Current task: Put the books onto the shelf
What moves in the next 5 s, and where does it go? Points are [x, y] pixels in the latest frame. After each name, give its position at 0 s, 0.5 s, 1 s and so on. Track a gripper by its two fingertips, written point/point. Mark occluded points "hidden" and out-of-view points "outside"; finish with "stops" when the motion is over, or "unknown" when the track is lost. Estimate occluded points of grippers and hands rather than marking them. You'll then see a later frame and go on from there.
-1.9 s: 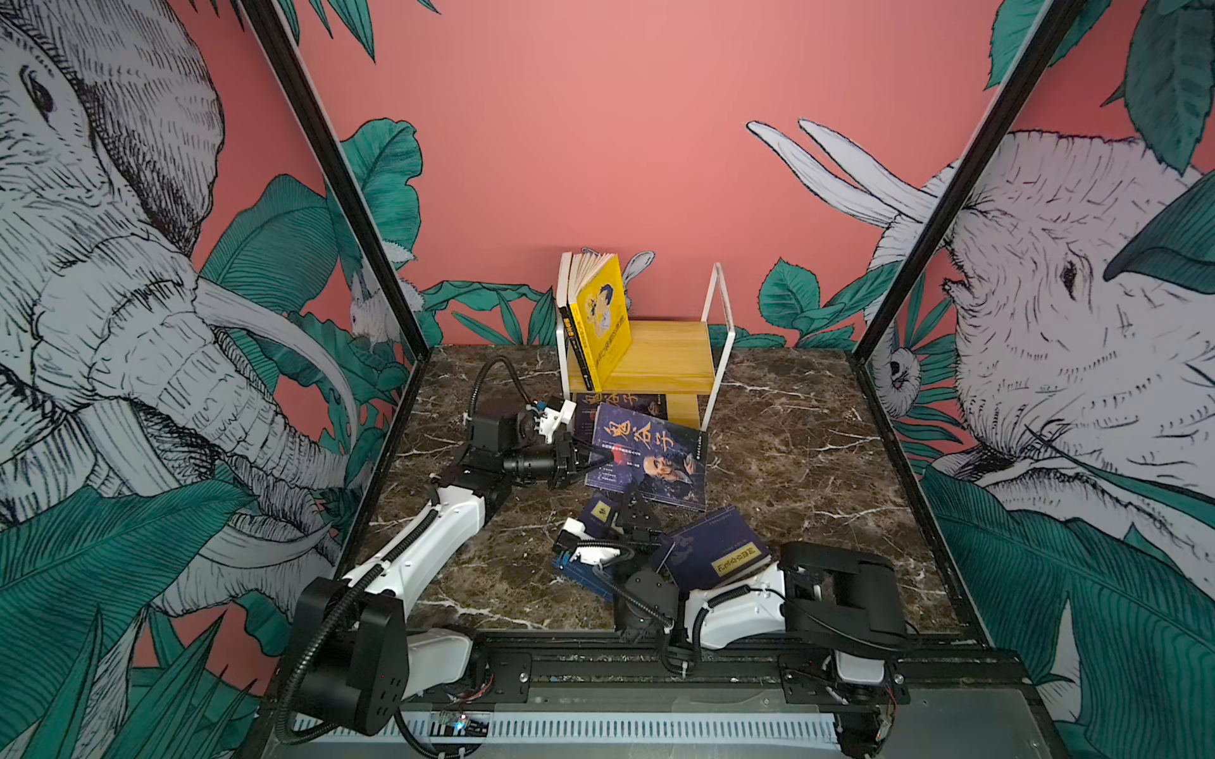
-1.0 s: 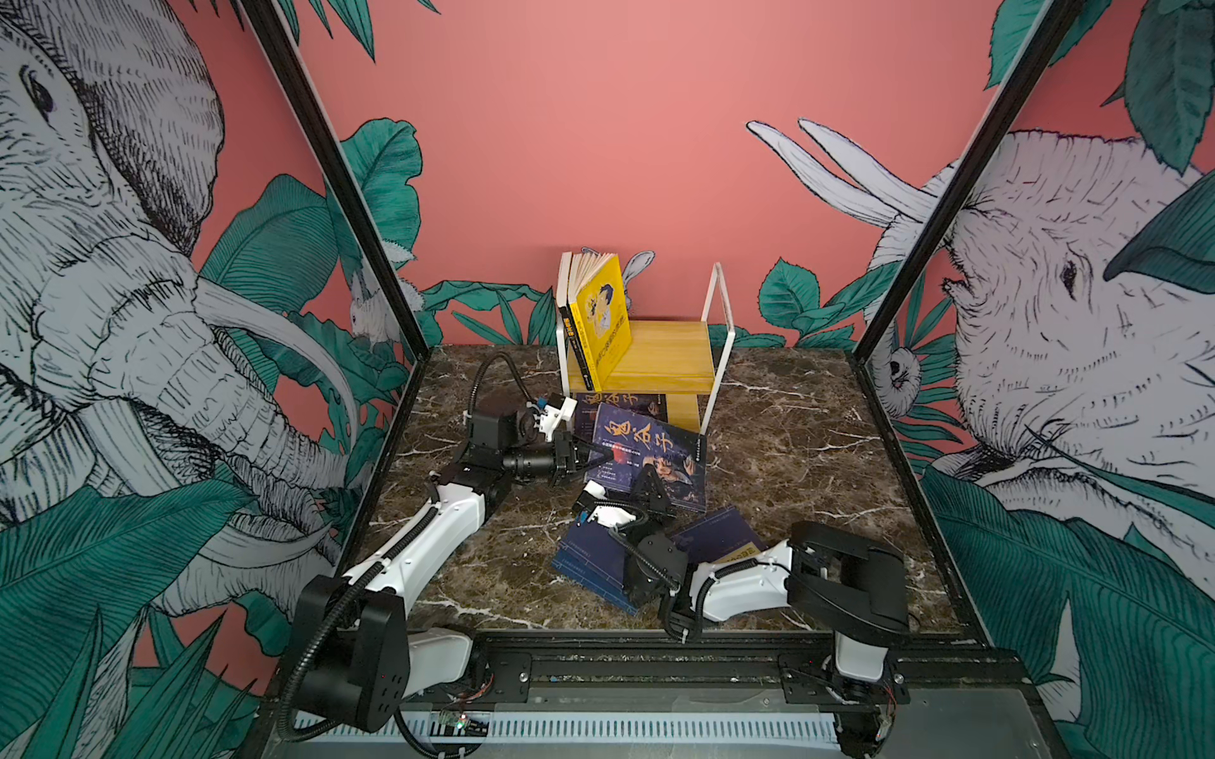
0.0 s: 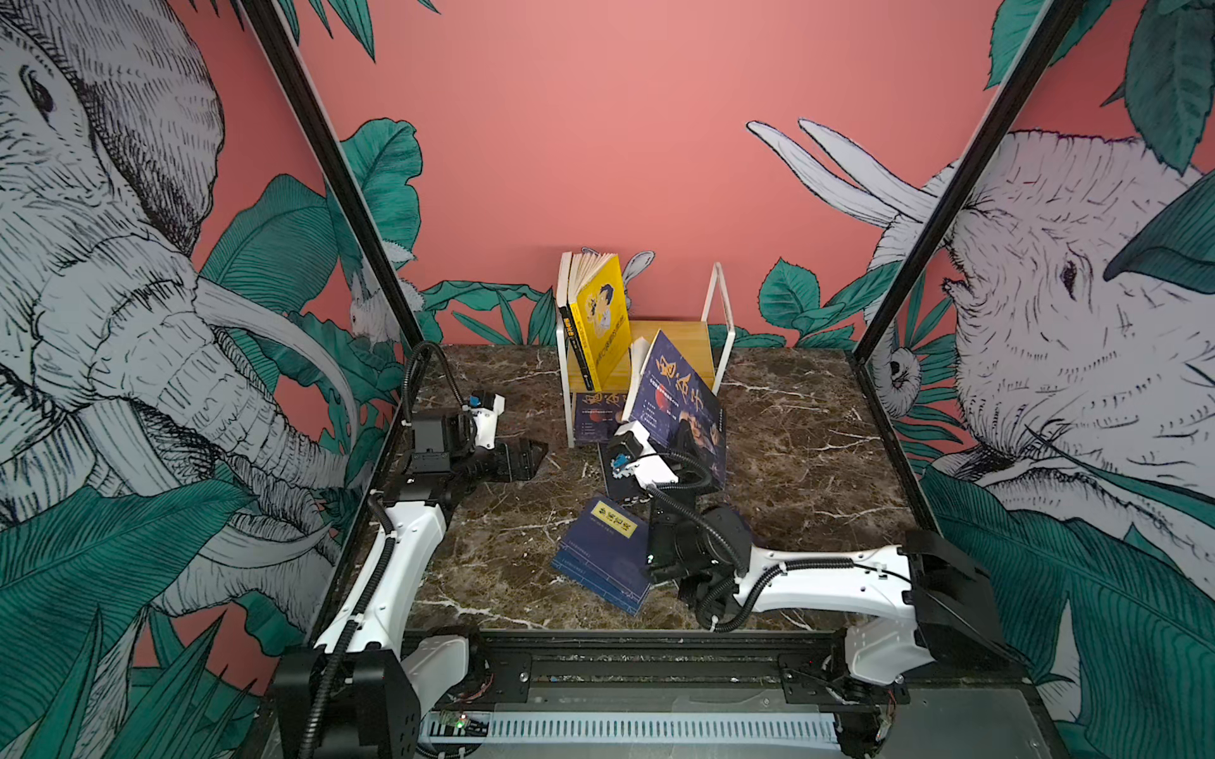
purple book with portrait and gold lettering: [674, 408] [663, 305] [634, 309] [623, 310] [614, 313] [605, 313] stops
robot's right gripper: [673, 423]/[678, 421] [658, 331]/[664, 330] [632, 319]/[638, 317] [619, 315]/[624, 315] [606, 319]/[611, 318] [589, 327]/[608, 322] [588, 341]/[609, 333] [615, 360]/[633, 353] [638, 285]/[644, 284] [633, 277]/[634, 277] [607, 297]/[608, 297]

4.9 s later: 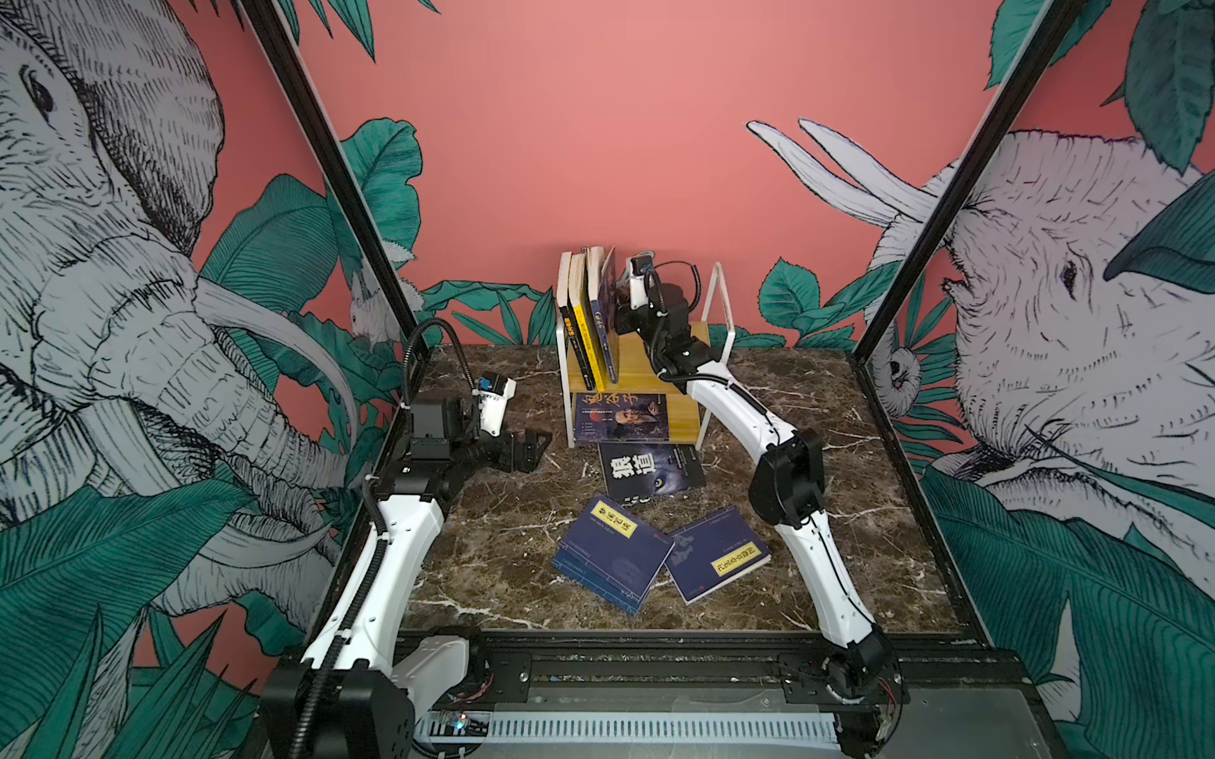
robot's left gripper: [509, 425]/[550, 436] [510, 429]/[551, 440] [508, 421]/[549, 433] [507, 394]/[548, 405] [529, 471]/[560, 473] [562, 504]/[586, 505] [563, 513]/[586, 512] [565, 514]/[587, 511] [579, 514]/[595, 511] [585, 513]/[595, 510] [593, 509]/[593, 509]
robot's right gripper: [615, 289]/[616, 288] [605, 303]/[607, 303] [622, 301]/[626, 300] [644, 354]/[666, 345] [673, 446]/[717, 425] [665, 517]/[694, 495] [663, 536]/[668, 532] [654, 540]/[659, 537] stops

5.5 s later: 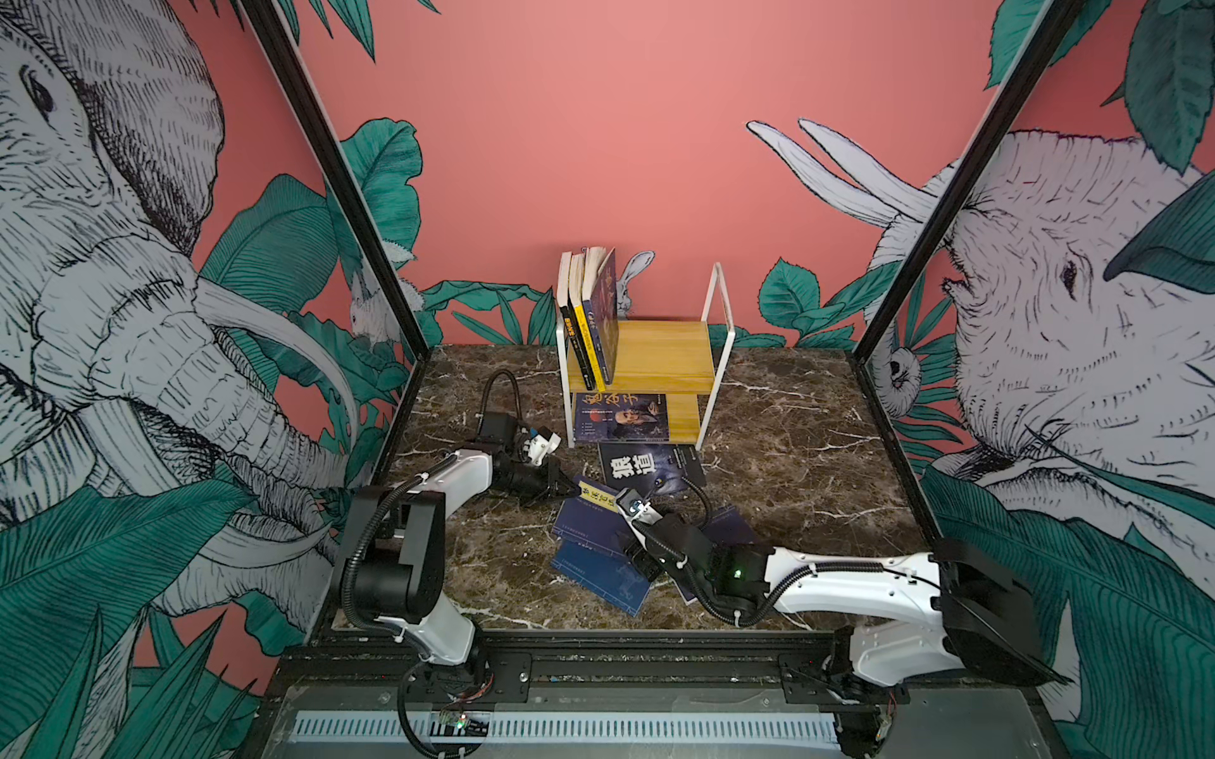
navy book with yellow label: [606, 524] [608, 520] [609, 518] [611, 514] [610, 487] [622, 445] [619, 434] stops
robot's left gripper: [580, 492]/[581, 492] [582, 492]/[583, 491] [582, 493]/[583, 493] [566, 498]/[587, 486] [519, 485]/[555, 488] [502, 475]/[541, 480] stops
robot's right gripper: [616, 533]/[639, 512] [592, 557]/[610, 530] [605, 545]/[610, 535] [613, 534]/[614, 533] [610, 506]/[610, 505] [623, 461]/[623, 460] [618, 452]/[618, 450] [617, 452]/[617, 443] [611, 463]/[612, 429] [616, 465]/[615, 430] [609, 447]/[612, 414]

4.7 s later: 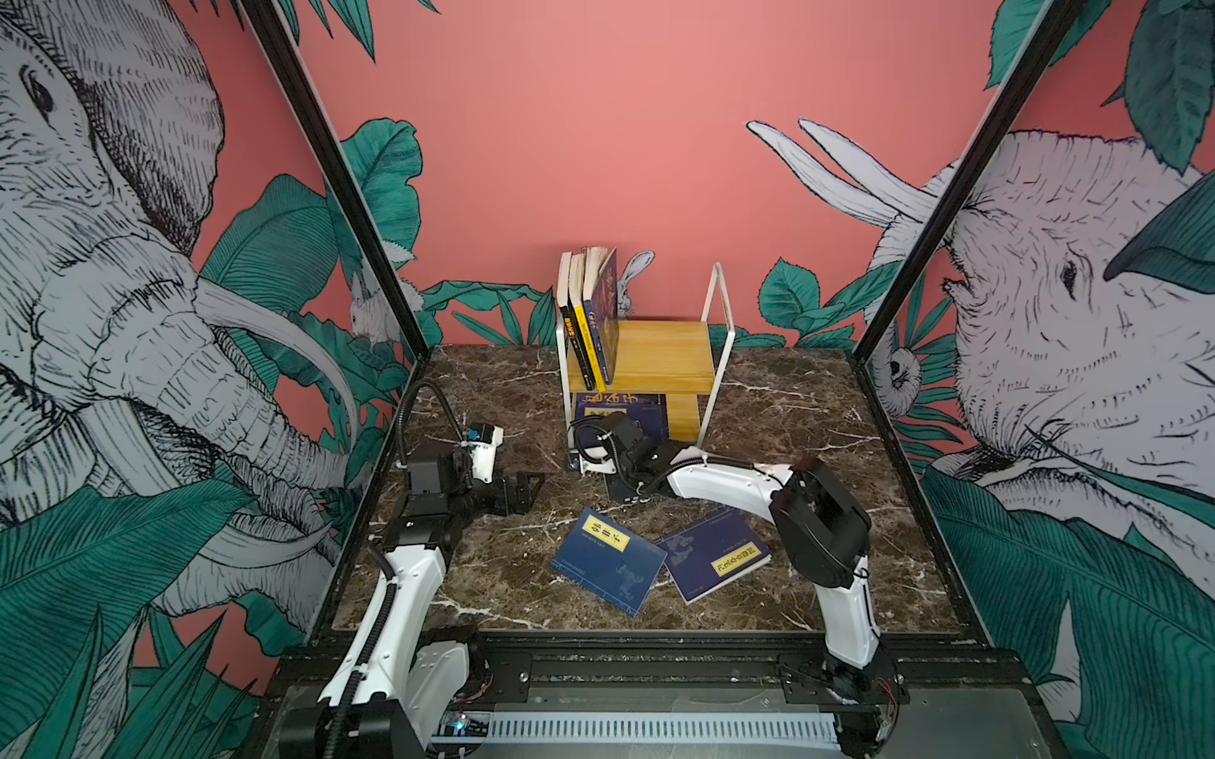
robot's right gripper: [614, 463]/[614, 428] [609, 455]/[611, 421] [606, 461]/[607, 429] [612, 457]/[614, 430] [611, 443]/[613, 420] [612, 439]/[614, 415] [623, 451]/[624, 429] [642, 443]/[643, 427] [647, 440]/[648, 430] stops

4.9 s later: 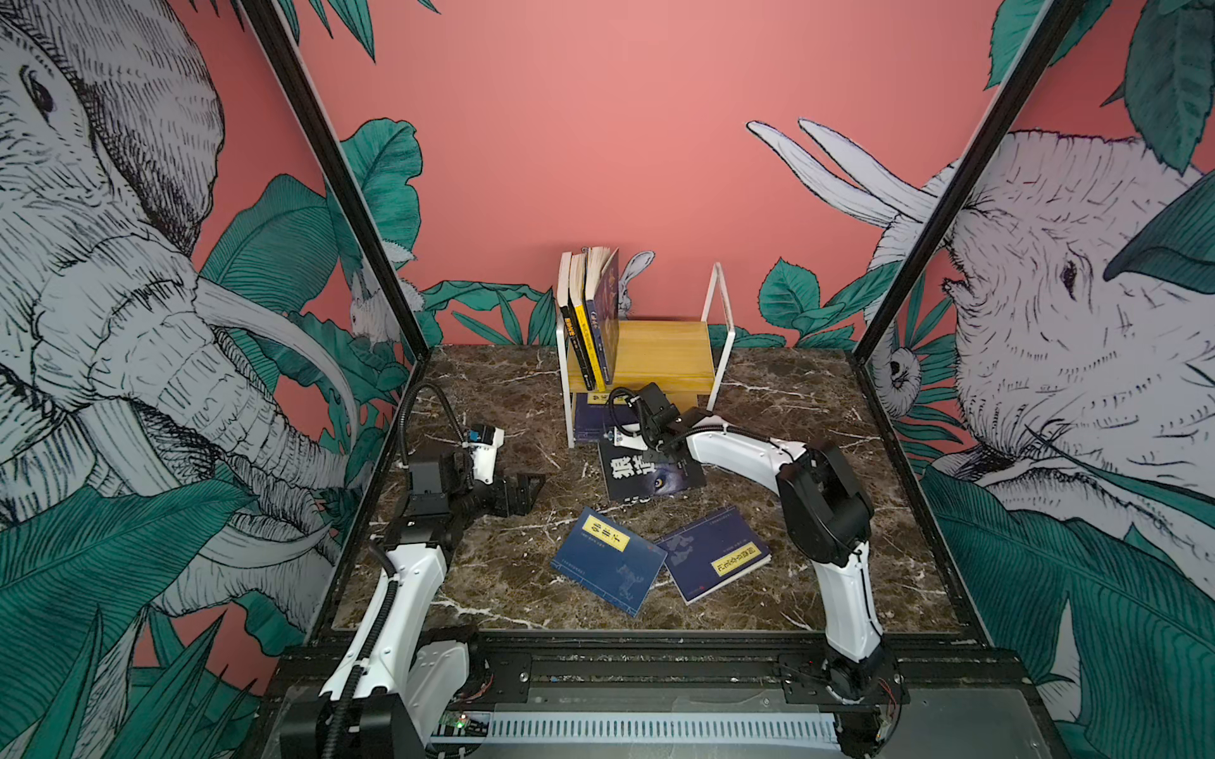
blue book with yellow label: [607, 560] [607, 560] [607, 560] [607, 560] [607, 560] [607, 562] [604, 550] [604, 544] [608, 540] [610, 535] [611, 529]
robot's left gripper: [505, 472]/[543, 478] [505, 472]/[543, 478] [520, 474]/[553, 481] [549, 487]/[578, 498] [556, 502]/[581, 512] [578, 518]/[597, 522] [584, 511]/[591, 512] [589, 508]/[590, 508] [583, 507]/[584, 507] [583, 494]/[584, 494] [581, 494]/[582, 494]
robot's right gripper: [650, 438]/[651, 430] [651, 439]/[653, 425] [649, 446]/[659, 413] [650, 539]/[658, 515] [673, 586]/[678, 554] [661, 588]/[662, 557] [644, 576]/[644, 546] [644, 573]/[644, 543] [661, 567]/[666, 529] [637, 564]/[646, 521] [655, 363]/[658, 360]

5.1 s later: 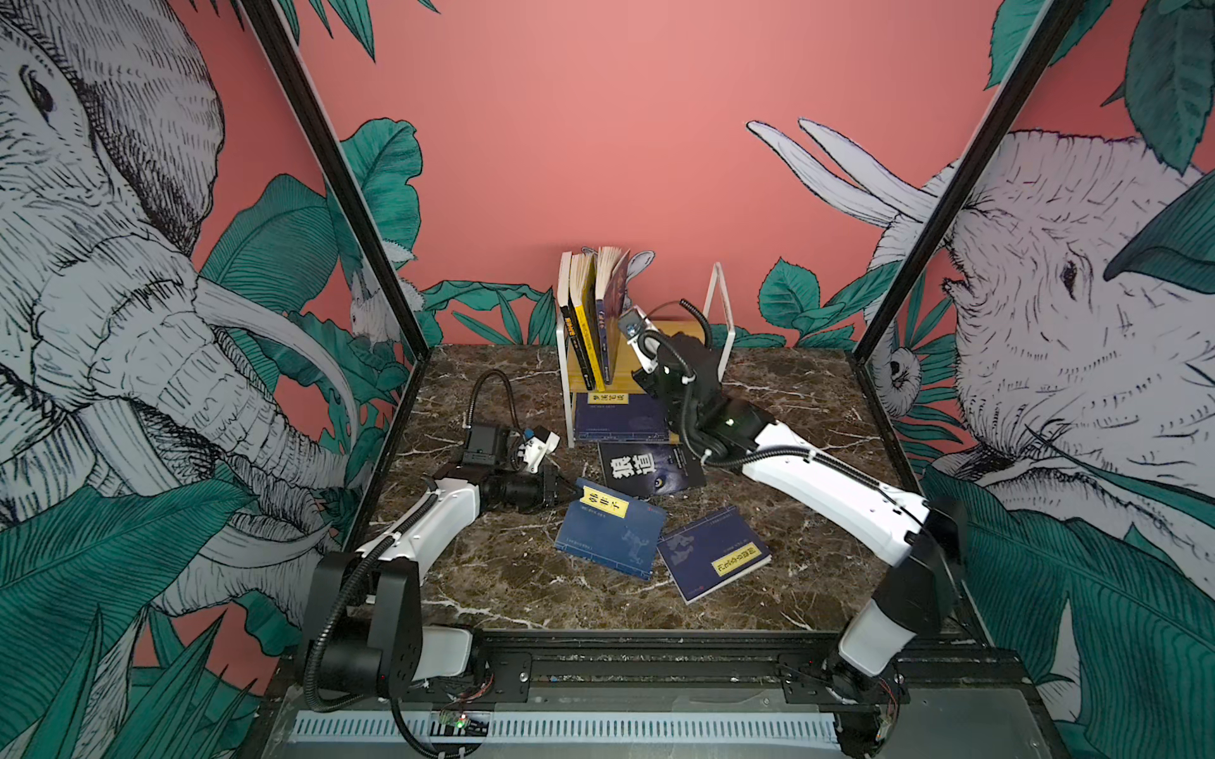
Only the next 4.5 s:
blue book with yellow label: [611, 528] [609, 528] [609, 528] [609, 528] [609, 528] [609, 527] [606, 518] [603, 499] [602, 484] [604, 484]
robot's left gripper: [581, 494]/[582, 493] [580, 495]/[581, 494] [580, 494]/[581, 493] [580, 493]/[580, 493] [580, 493]/[580, 493] [580, 493]/[580, 492] [579, 491]/[580, 491] [569, 473]/[570, 472] [563, 459]/[563, 458] [565, 462]/[565, 461]
robot's right gripper: [653, 335]/[655, 333] [659, 289]/[659, 289] [624, 277]/[624, 277] [601, 266]/[601, 266] [587, 269]/[587, 269] [602, 290]/[602, 290] [622, 284]/[622, 284] [640, 378]/[659, 365] [600, 501]/[619, 469] [589, 528]/[598, 502]

